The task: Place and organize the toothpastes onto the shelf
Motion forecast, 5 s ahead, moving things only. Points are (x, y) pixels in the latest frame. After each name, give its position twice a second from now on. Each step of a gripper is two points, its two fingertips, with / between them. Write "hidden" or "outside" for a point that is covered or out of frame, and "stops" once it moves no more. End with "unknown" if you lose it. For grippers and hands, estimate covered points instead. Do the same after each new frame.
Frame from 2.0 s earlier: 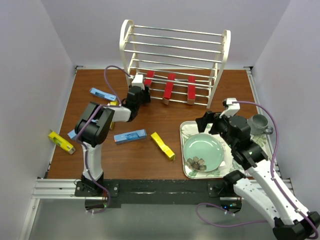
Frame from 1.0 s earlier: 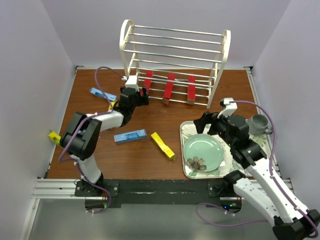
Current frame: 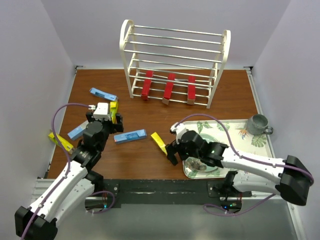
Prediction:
yellow toothpaste box: (163, 146) (163, 146) (163, 146) (163, 141) (176, 104) (190, 80) (196, 71) (198, 65) (198, 65) (196, 73) (196, 73)
robot's left gripper: (102, 116)/(121, 117) (100, 116)/(119, 117) (101, 116)/(119, 117) (103, 116)/(121, 117) (104, 116)/(123, 118) (105, 116)/(124, 118) (106, 116)/(125, 118) (108, 117)/(126, 119) stops
robot's right gripper: (167, 157)/(180, 146) (165, 159)/(177, 149) (167, 158)/(173, 152) (167, 154)/(172, 151) (172, 124)/(178, 123) (189, 92)/(196, 92) (194, 85)/(200, 85) (195, 78)/(201, 78) (195, 79)/(201, 79) (194, 78)/(203, 79) (195, 79)/(205, 80)

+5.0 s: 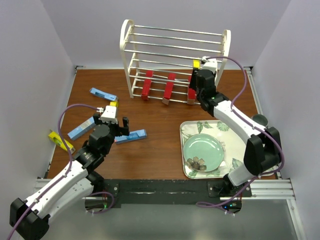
robot's left gripper: (109, 117)/(128, 120) (109, 117)/(128, 120) (109, 117)/(128, 120) (109, 117)/(128, 120) (109, 117)/(128, 120) (109, 118)/(128, 120) (109, 118)/(128, 120) (110, 118)/(128, 120) (109, 120)/(127, 122) (101, 125)/(118, 123) (102, 117)/(117, 115)
robot's right gripper: (195, 79)/(205, 80) (193, 79)/(203, 80) (192, 79)/(202, 80) (194, 79)/(202, 81) (195, 79)/(201, 80) (194, 79)/(203, 82) (192, 79)/(202, 81) (191, 78)/(200, 81) (194, 81)/(210, 84) (205, 106)/(223, 106) (205, 118)/(222, 117)

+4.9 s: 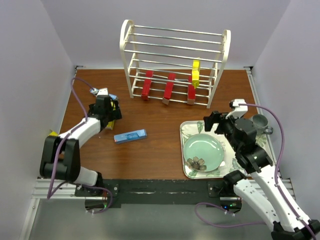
yellow toothpaste box: (113, 116) (113, 116) (114, 113) (138, 123) (156, 132) (158, 135) (158, 136) (157, 128) (165, 97) (169, 75) (170, 68)
robot's left gripper: (101, 118)/(117, 114) (108, 121)/(116, 120) (110, 120)/(116, 120) (133, 126)/(137, 130) (147, 133)/(148, 139) (151, 134)/(151, 141) (150, 135)/(151, 142) (138, 114)/(147, 132) (100, 107)/(119, 113) (93, 121)/(112, 121) (94, 120)/(113, 120)
robot's right gripper: (205, 117)/(222, 116) (206, 121)/(223, 119) (199, 122)/(216, 119) (184, 127)/(196, 116) (176, 139)/(181, 121) (167, 143)/(168, 126) (167, 140)/(167, 133) (168, 134)/(169, 128) (171, 105)/(177, 102) (169, 84)/(176, 84) (167, 75)/(173, 76)

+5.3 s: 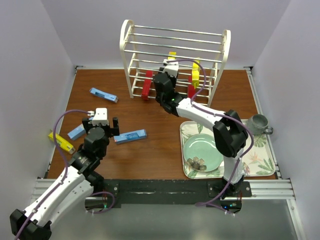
yellow toothpaste box: (62, 142) (62, 142) (62, 142) (62, 142) (62, 142) (62, 142) (62, 142) hidden hidden hidden (75, 112)
robot's left gripper: (95, 120)/(114, 120) (96, 120)/(115, 120) (96, 120)/(115, 120) (96, 120)/(115, 120) (97, 120)/(116, 121) (97, 123)/(116, 123) (77, 132)/(93, 123) (61, 152)/(69, 137) (67, 154)/(71, 145) (68, 148)/(72, 142) (79, 127)/(85, 123)
robot's right gripper: (165, 74)/(172, 76) (164, 76)/(174, 78) (160, 76)/(177, 79) (161, 71)/(179, 74) (164, 79)/(184, 78) (180, 93)/(200, 91) (177, 117)/(193, 111) (176, 128)/(191, 120) (176, 130)/(190, 121) stops

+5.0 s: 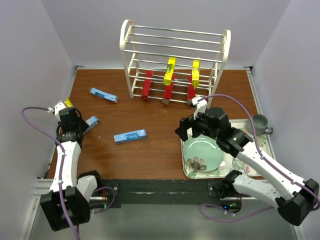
yellow toothpaste box: (74, 113) (109, 115) (140, 129) (159, 140) (166, 146) (170, 149) (170, 143) (169, 136) (177, 120) (183, 116) (183, 116)
robot's left gripper: (78, 128)/(83, 124) (115, 123)/(121, 124) (136, 133)/(139, 139) (144, 134)/(144, 141) (155, 137)/(153, 144) (158, 137)/(156, 144) (157, 133)/(155, 144) (141, 113)/(151, 130) (146, 117)/(162, 127) (168, 126)/(182, 136) (173, 127)/(183, 132)
robot's right gripper: (175, 131)/(189, 121) (170, 135)/(181, 122) (168, 131)/(177, 116) (164, 134)/(173, 122) (162, 148)/(169, 140) (162, 151)/(166, 146) (163, 150)/(164, 148) (162, 135)/(164, 134) (176, 115)/(178, 116) (181, 112)/(183, 114) (181, 114)/(183, 115)

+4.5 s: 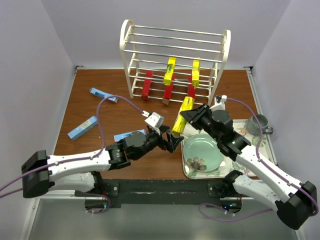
yellow toothpaste box: (183, 116) (183, 116) (179, 117) (175, 117) (153, 104) (150, 87) (148, 71) (146, 61) (146, 63) stops
robot's left gripper: (170, 127)/(183, 136) (174, 127)/(183, 131) (177, 127)/(182, 130) (167, 128)/(173, 131) (135, 114)/(141, 115) (134, 87)/(140, 88) (140, 76)/(146, 77) (141, 71)/(146, 72) (140, 72)/(147, 73) (138, 71)/(149, 74) (130, 69)/(148, 72)
robot's right gripper: (181, 112)/(183, 114) (181, 114)/(183, 115) (181, 111)/(185, 116) (182, 110)/(192, 117) (188, 114)/(202, 119) (197, 115)/(212, 118) (202, 115)/(220, 117) (204, 117)/(223, 116) (204, 117)/(223, 116) (203, 117)/(222, 116) (201, 118)/(220, 116)

